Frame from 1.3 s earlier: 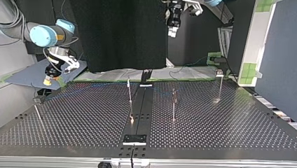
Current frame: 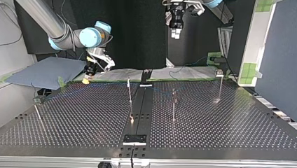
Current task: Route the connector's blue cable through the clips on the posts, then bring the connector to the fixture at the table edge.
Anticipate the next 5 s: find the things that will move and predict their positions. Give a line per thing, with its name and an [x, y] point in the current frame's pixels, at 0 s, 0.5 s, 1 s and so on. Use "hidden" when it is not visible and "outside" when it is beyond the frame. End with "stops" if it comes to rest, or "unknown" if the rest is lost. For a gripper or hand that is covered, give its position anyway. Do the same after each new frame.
robot's left gripper: [175, 37] [175, 37] [176, 38] [179, 39] [182, 41] stops
robot's right gripper: [88, 79] [102, 69] [116, 63] [125, 56] [115, 57] [124, 56] [137, 54] stops

